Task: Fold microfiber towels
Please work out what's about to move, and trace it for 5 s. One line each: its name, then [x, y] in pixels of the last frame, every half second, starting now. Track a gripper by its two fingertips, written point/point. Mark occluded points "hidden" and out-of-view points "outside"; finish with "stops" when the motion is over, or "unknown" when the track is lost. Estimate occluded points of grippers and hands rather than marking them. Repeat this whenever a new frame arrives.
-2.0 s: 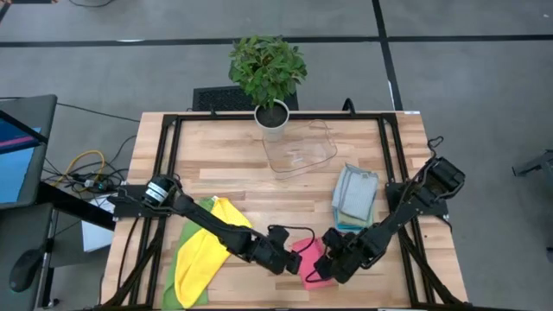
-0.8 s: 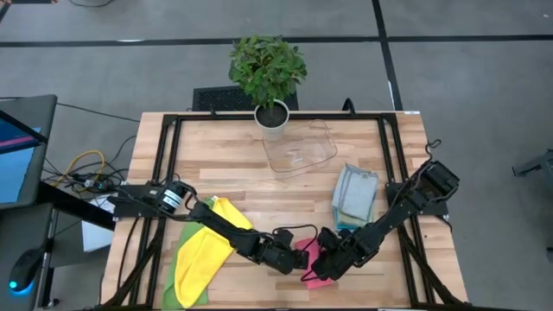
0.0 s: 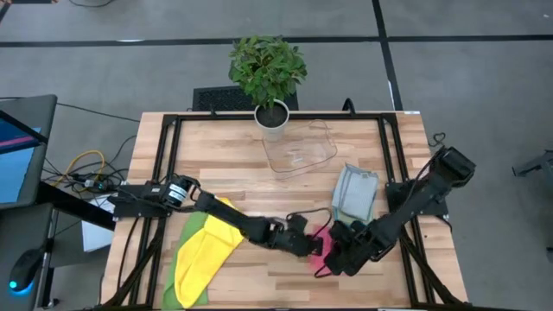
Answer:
pink microfiber towel: [327, 250] [350, 206] [359, 194] stops
robot's left gripper: [319, 245]/[319, 245] [343, 199]/[343, 199] [348, 190]/[348, 190] [346, 187]/[348, 187] [343, 184]/[349, 184] [320, 183]/[327, 187] [268, 242]/[274, 249] [210, 234]/[223, 239] [197, 221]/[210, 221] [212, 224]/[220, 224] [232, 231]/[233, 231]
robot's right gripper: [332, 249]/[333, 249] [361, 209]/[361, 209] [371, 194]/[371, 194] [370, 195]/[372, 194] [370, 193]/[378, 188] [361, 199]/[369, 194] [356, 206]/[362, 202] [326, 209]/[334, 201] [312, 219]/[320, 211] [302, 221]/[309, 214] [287, 228]/[291, 217]

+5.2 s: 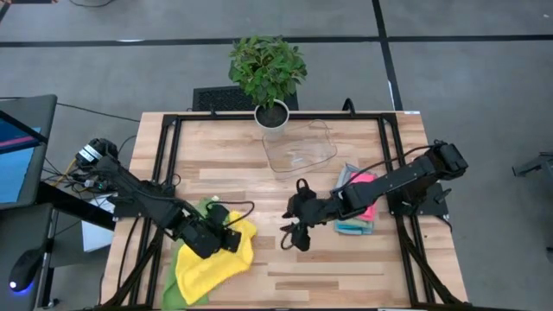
yellow microfiber towel: [214, 257] [217, 268] [218, 273] [217, 274] [218, 275] [219, 276] [232, 263] [252, 239] [274, 224] [292, 212] [293, 212]
robot's left gripper: [240, 240]/[240, 240] [236, 263]/[236, 263] [225, 273]/[225, 273] [222, 275]/[222, 275] [221, 273]/[221, 273] [222, 274]/[222, 274] [228, 277]/[228, 277] [236, 244]/[236, 244] [257, 212]/[259, 214] [259, 205]/[261, 207] [283, 214]/[290, 225]
robot's right gripper: [281, 230]/[283, 217] [271, 248]/[269, 234] [256, 275]/[252, 262] [241, 276]/[238, 263] [241, 276]/[239, 267] [247, 276]/[246, 275] [262, 244]/[262, 244] [302, 207]/[302, 207] [312, 192]/[312, 192] stops

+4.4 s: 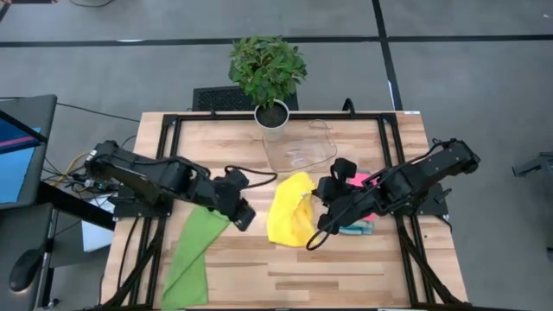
yellow microfiber towel: [292, 212] [293, 212] [293, 212] [294, 213] [294, 213] [292, 213] [287, 205] [283, 181] [283, 174] [284, 211] [282, 236]
robot's left gripper: [252, 209]/[254, 212] [285, 218]/[290, 228] [285, 207]/[292, 220] [288, 211]/[294, 224] [292, 213]/[295, 219] [288, 227]/[288, 228] [253, 194]/[253, 194] [251, 160]/[251, 160] [247, 153]/[247, 153] [252, 227]/[252, 227] [250, 259]/[250, 259]
robot's right gripper: [313, 193]/[313, 193] [315, 195]/[315, 195] [316, 196]/[316, 196] [317, 198]/[317, 198] [317, 198]/[317, 198] [319, 198]/[319, 198] [322, 178]/[322, 178] [328, 150]/[328, 150] [329, 150]/[329, 150] [332, 228]/[332, 228] [331, 239]/[331, 239]

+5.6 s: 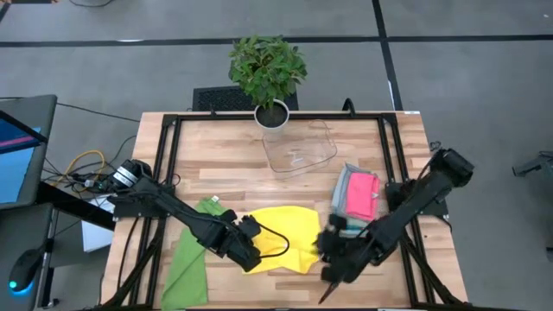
robot's right gripper: [313, 250]/[314, 242] [300, 259]/[300, 246] [295, 257]/[295, 245] [298, 251]/[298, 250] [306, 250]/[306, 248] [312, 240]/[312, 239] [310, 248]/[310, 247] [309, 249]/[309, 245] [310, 257]/[309, 246] [314, 256]/[313, 247] [310, 251]/[310, 250]

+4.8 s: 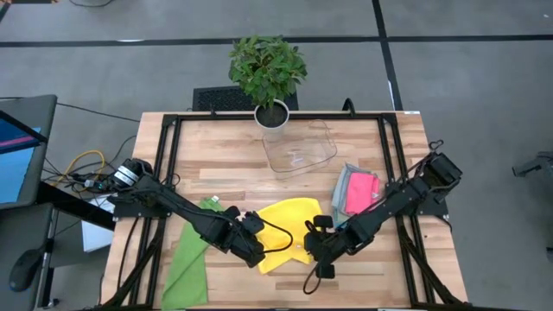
yellow microfiber towel: [287, 233] [287, 234] [287, 237] [284, 232] [286, 192] [286, 173] [285, 206] [286, 235] stops
robot's left gripper: [254, 236]/[254, 237] [254, 240]/[254, 240] [258, 274]/[259, 275] [257, 277]/[257, 277] [248, 178]/[248, 178] [248, 155]/[248, 155] [251, 232]/[251, 232] [256, 269]/[256, 269] [248, 228]/[249, 228] [249, 220]/[250, 220] [254, 217]/[255, 218]
robot's right gripper: [308, 254]/[308, 247] [314, 258]/[314, 258] [334, 242]/[334, 242] [333, 236]/[333, 236] [326, 144]/[326, 144] [332, 148]/[332, 148] [335, 232]/[335, 232] [336, 244]/[336, 244] [322, 213]/[322, 213] [322, 206]/[322, 206] [322, 204]/[323, 204]

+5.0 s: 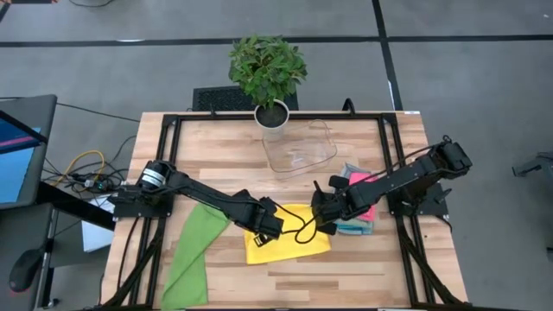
robot's left gripper: [254, 217]/[255, 218] [251, 225]/[251, 225] [253, 221]/[253, 221] [253, 219]/[254, 221] [255, 211]/[262, 218] [266, 225]/[270, 228] [266, 230]/[268, 232] [274, 239]/[276, 241] [268, 245]/[270, 248] [266, 248]/[269, 251] [266, 249]/[268, 252]
robot's right gripper: [322, 204]/[323, 204] [320, 203]/[320, 202] [320, 203]/[320, 201] [319, 202]/[320, 199] [315, 208]/[318, 200] [321, 217]/[323, 212] [327, 217]/[329, 212] [333, 244]/[332, 237] [333, 261]/[328, 247] [329, 255]/[327, 243] [322, 248]/[322, 246]

